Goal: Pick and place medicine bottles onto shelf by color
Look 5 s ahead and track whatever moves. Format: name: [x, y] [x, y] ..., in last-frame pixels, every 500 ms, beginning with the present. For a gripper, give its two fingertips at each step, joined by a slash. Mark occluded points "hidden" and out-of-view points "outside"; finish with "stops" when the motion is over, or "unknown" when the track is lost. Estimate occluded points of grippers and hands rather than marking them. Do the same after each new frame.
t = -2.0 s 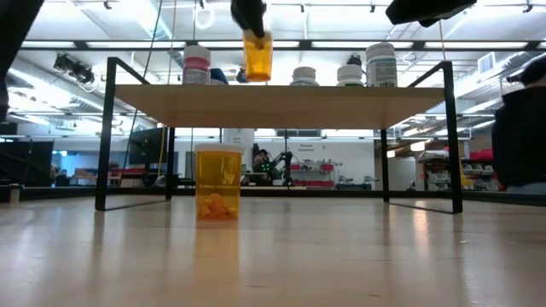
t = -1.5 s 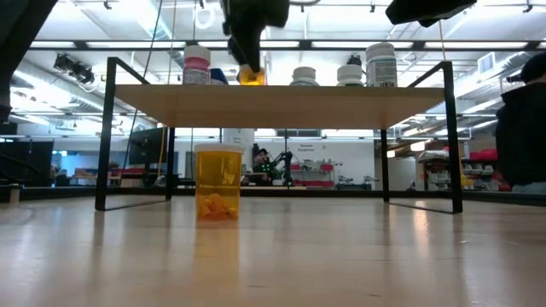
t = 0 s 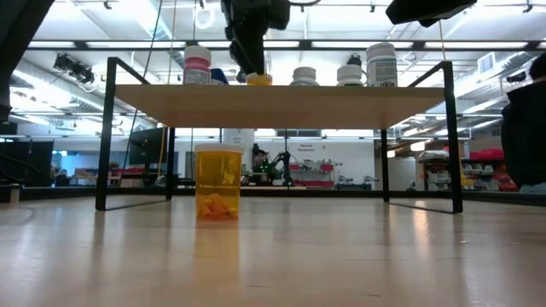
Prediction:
robot's left gripper: [258, 85]/[262, 76] [247, 29]/[250, 14] outside outside outside outside outside outside outside outside outside
robot's right gripper: outside/[392, 19] outside/[371, 11] [329, 57]/[312, 78] [278, 19]/[273, 46] [235, 88]/[239, 102] [210, 136]/[224, 135] [209, 140]/[234, 140] [205, 143]/[232, 144] [204, 142]/[232, 144] [204, 142]/[232, 145] [205, 160]/[233, 159]

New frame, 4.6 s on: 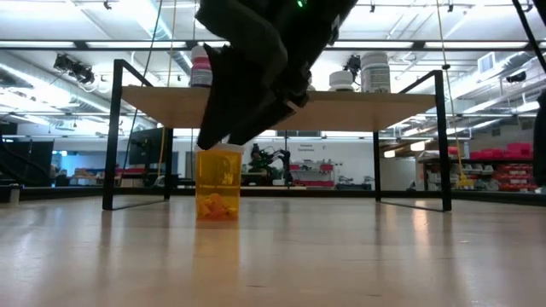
amber bottle with orange pills: [218, 182] [218, 182] [218, 182] [214, 176] [210, 100] [229, 58] [246, 41] [252, 45] [255, 37] [264, 40] [265, 51]
robot's right gripper: [206, 146]/[233, 148] [201, 157]/[230, 157] [203, 157]/[229, 157] [205, 156]/[226, 155] [189, 69]/[209, 89] [212, 3]/[227, 21] [238, 11]/[250, 21] [242, 25]/[250, 34] [243, 14]/[251, 28] [263, 21]/[269, 38] [261, 29]/[267, 46]

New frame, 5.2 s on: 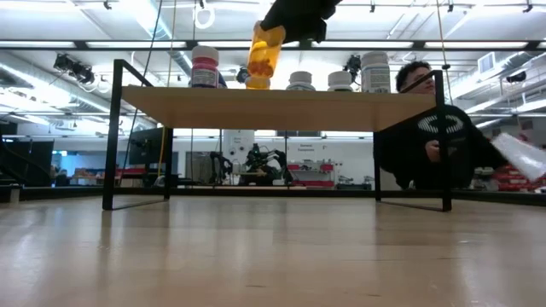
amber bottle with orange pills: [265, 50] [259, 76] stops
robot's left gripper: outside outside outside outside outside outside outside [246, 0]/[258, 0] [245, 10]/[257, 11] [246, 22]/[255, 22] [240, 43]/[248, 43]
robot's right gripper: [262, 28]/[267, 45] [254, 54]/[261, 67] [253, 54]/[260, 67] [248, 48]/[257, 64] [237, 7]/[246, 28] outside/[254, 9] [310, 11]/[314, 28] [343, 21]/[346, 28] [353, 27]/[359, 25] [366, 8]/[373, 9] [366, 7]/[373, 7]

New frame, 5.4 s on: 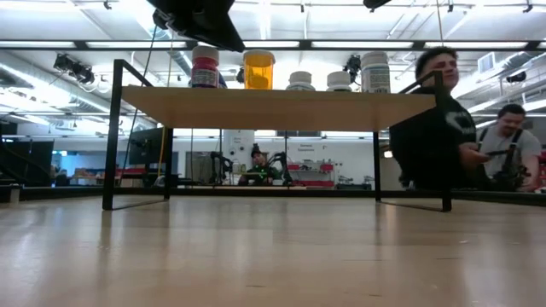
robot's left gripper: [236, 48]/[244, 48] [233, 47]/[241, 48] [228, 53]/[235, 53] [227, 47]/[232, 48] [226, 43]/[231, 44] [247, 21]/[255, 21] outside/[263, 0] [233, 11]/[234, 4] [229, 58]/[228, 53] [230, 63]/[229, 59] [222, 65]/[221, 61]

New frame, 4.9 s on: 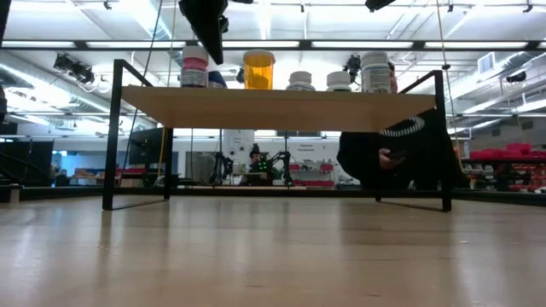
robot's left gripper: [221, 65]/[220, 61] [233, 61]/[231, 57] [205, 7]/outside outside outside outside outside outside outside outside outside

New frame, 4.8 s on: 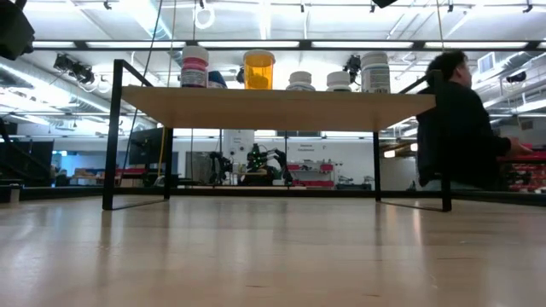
plastic-wrapped amber bottle: hidden hidden hidden hidden [193, 176] [236, 176] [245, 178] [246, 181] stops
robot's left gripper: outside outside [82, 146]/[68, 122] [135, 143]/[115, 126] [201, 158]/[185, 148] [247, 158]/[238, 148] [247, 158]/[236, 147] [269, 78]/[258, 43] [248, 20]/[233, 3] outside outside
robot's right gripper: [374, 2]/[379, 7] [374, 2]/[379, 7] [375, 3]/[379, 7] [379, 6]/[382, 11] outside/[403, 2] outside outside outside outside outside/[421, 6] outside

